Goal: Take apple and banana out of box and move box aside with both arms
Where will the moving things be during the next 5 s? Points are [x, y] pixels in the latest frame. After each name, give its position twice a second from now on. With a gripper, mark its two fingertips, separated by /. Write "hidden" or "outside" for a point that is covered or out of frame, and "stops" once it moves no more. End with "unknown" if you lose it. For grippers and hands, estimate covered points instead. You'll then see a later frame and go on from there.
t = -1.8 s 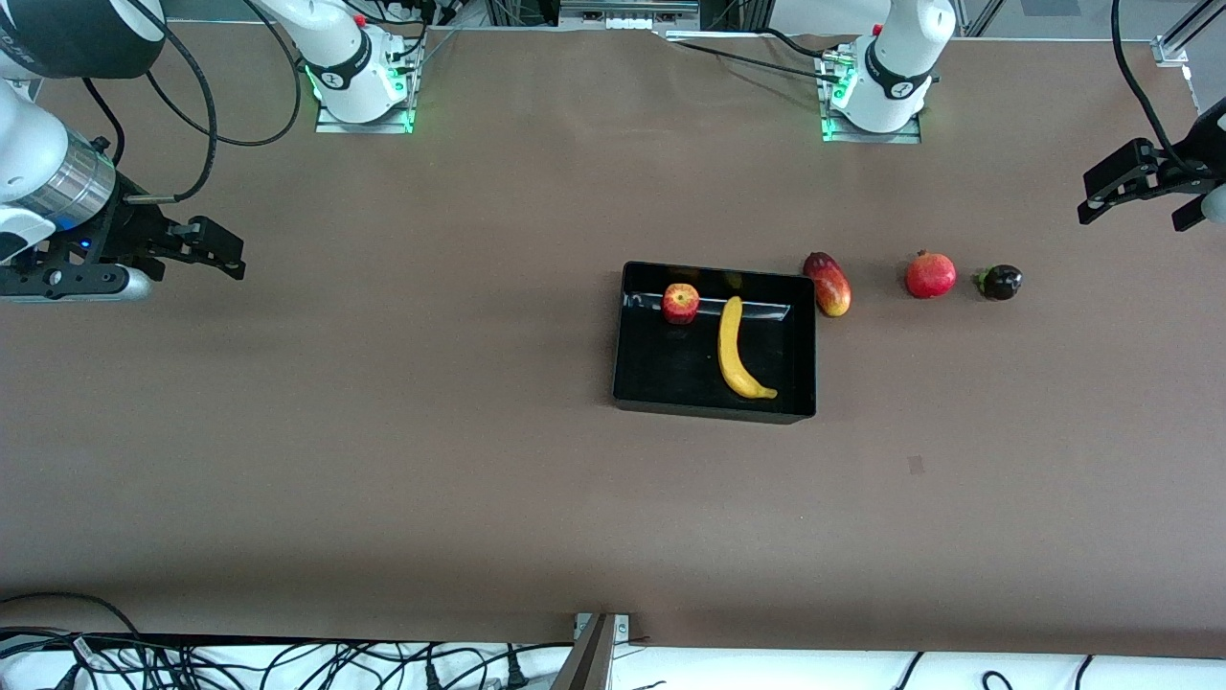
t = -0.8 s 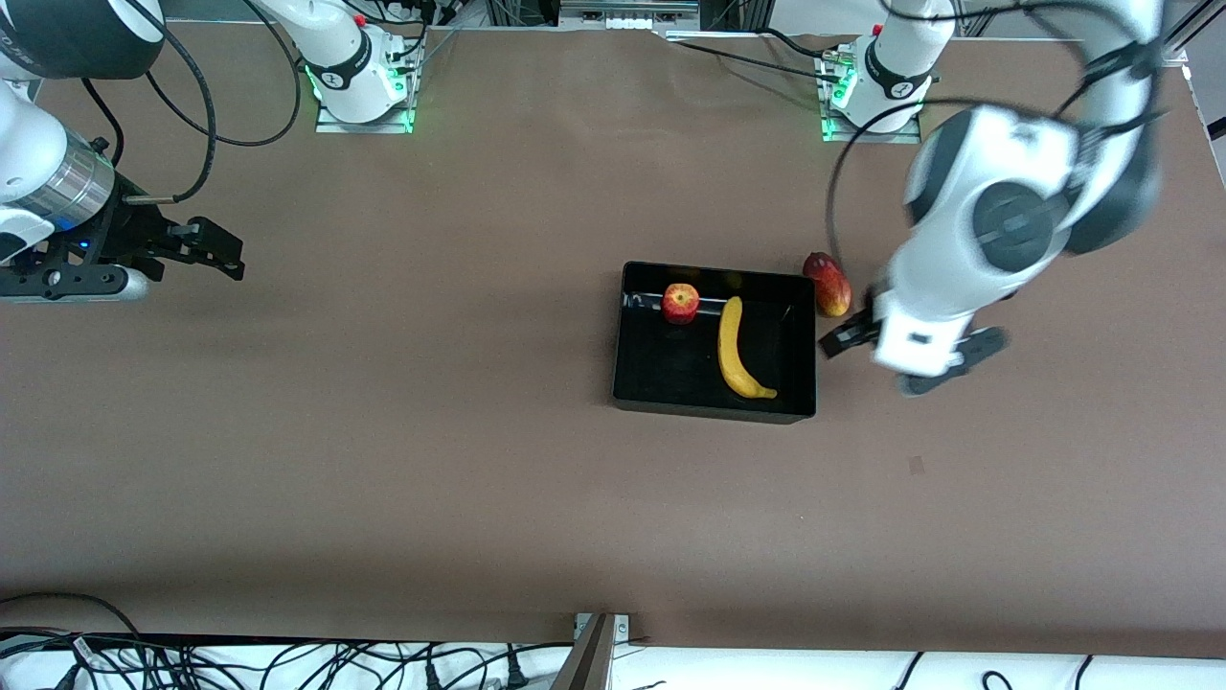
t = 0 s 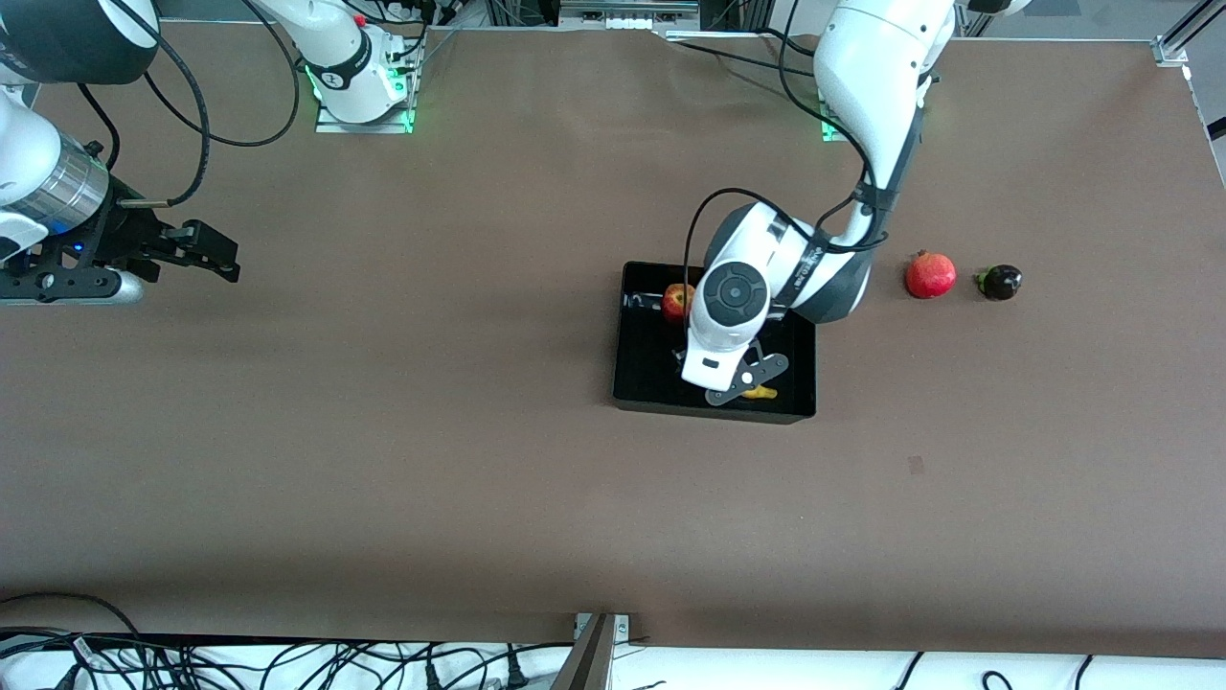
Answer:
red-yellow apple: [680, 303] hidden hidden hidden hidden hidden [883, 322] [1023, 383] [1001, 419] [987, 443] [987, 445]
robot's left gripper: [688, 359]/[734, 336] [668, 345]/[712, 321] [666, 333]/[709, 309] [665, 326]/[708, 302] [667, 324]/[698, 305] [686, 316]/[718, 298] [887, 344]/[929, 333] [1003, 409]/[1042, 406] [976, 451]/[1012, 448] [968, 458]/[1006, 454] [969, 432]/[1024, 422]

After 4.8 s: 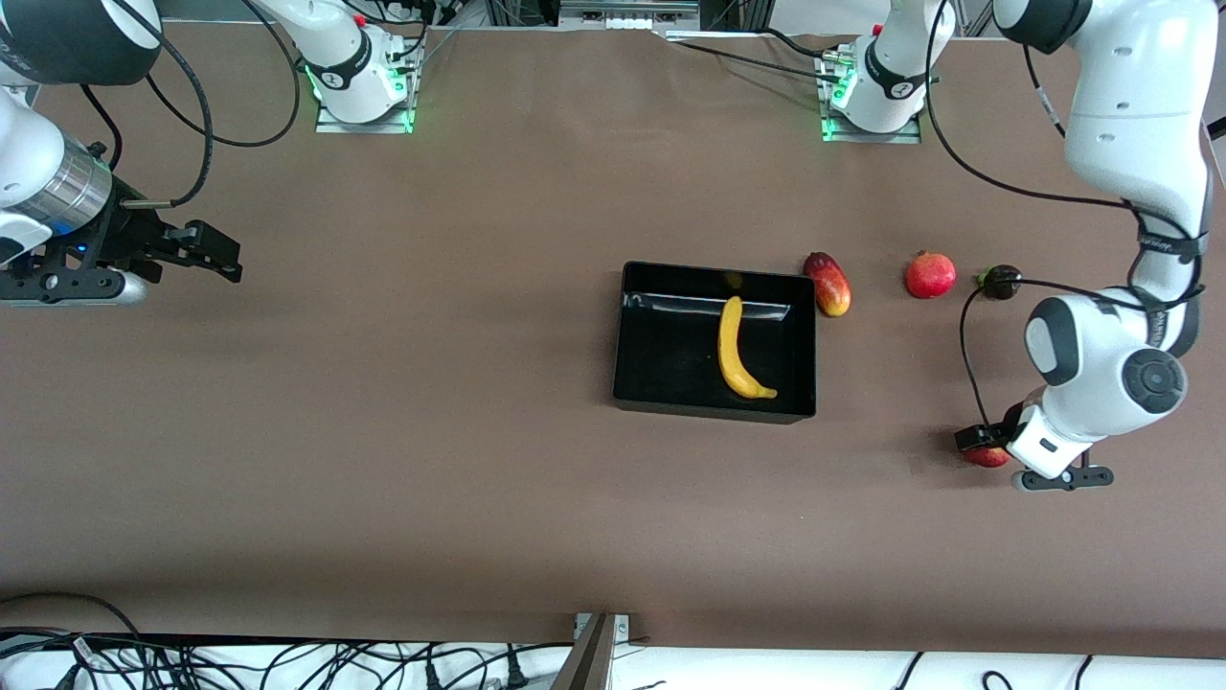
yellow banana: [738, 353] [738, 353] [738, 353] [738, 353] [736, 352] [730, 346] [831, 304] [994, 314] [1090, 365] [1096, 417] [1096, 437]
robot's left gripper: [963, 447]/[1014, 443] [882, 411]/[934, 388] [754, 376]/[802, 351] [712, 373]/[757, 350] [700, 372]/[741, 353] [713, 364]/[729, 356] [810, 320]/[831, 312] [975, 328]/[998, 325] [1065, 380]/[1088, 379] [1066, 427]/[1088, 427] [1071, 449]/[1093, 448]
robot's right gripper: [160, 274]/[234, 274] [160, 274]/[234, 274] [160, 274]/[234, 274] [160, 274]/[234, 274] [160, 274]/[234, 274] [160, 274]/[234, 274] [160, 275]/[234, 274] [160, 275]/[234, 274] [160, 275]/[234, 274] [160, 276]/[234, 275] [196, 296]/[269, 292]

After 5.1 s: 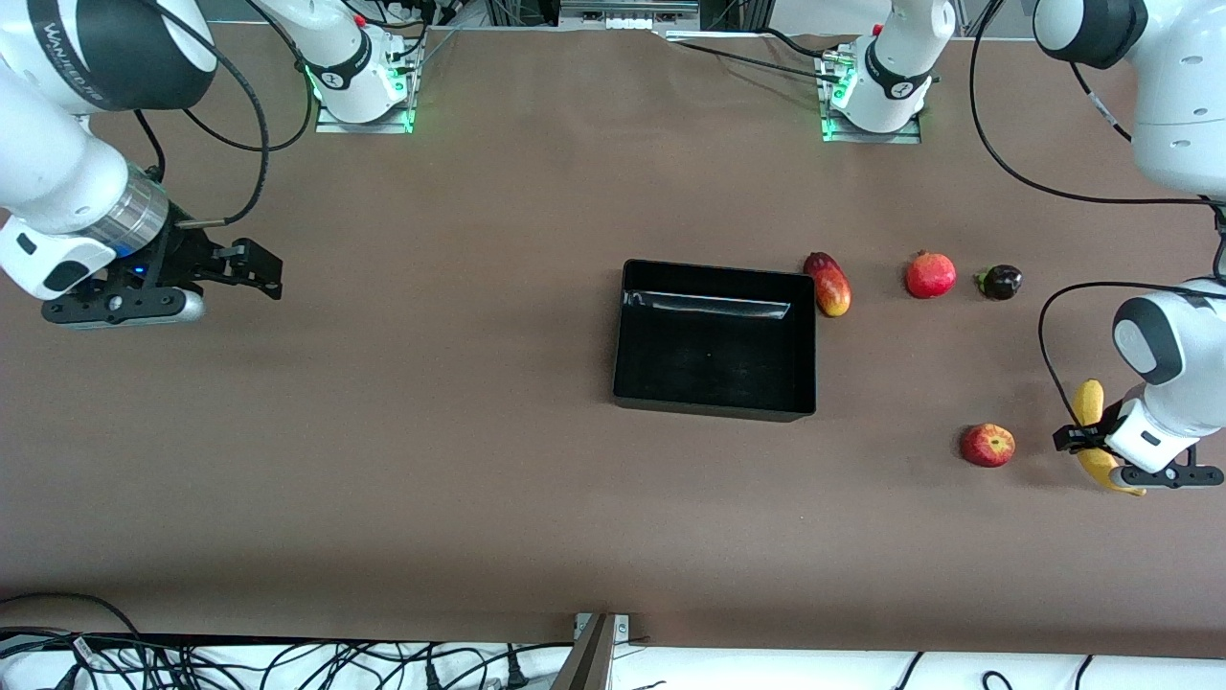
black plastic box: [715, 341] [715, 341] [715, 341] [715, 341] [704, 348] [677, 359] [520, 374] [404, 353] [378, 343] stops
robot's left gripper: [1069, 450]/[1090, 450] [1051, 455]/[1072, 454] [1060, 447]/[1109, 447] [1121, 368]/[1188, 370] [1163, 278]/outside [1115, 180]/[1204, 178] [1075, 131]/[1164, 129] stops
robot's right gripper: [202, 296]/[275, 291] [296, 295]/[362, 283] [509, 308]/[567, 303] [587, 313]/[640, 314] [604, 324]/[628, 325] [583, 347]/[585, 347] [418, 372]/[420, 372] [306, 355]/[308, 355] [293, 343]/[298, 343] [244, 342]/[291, 338] [161, 297]/[229, 287]

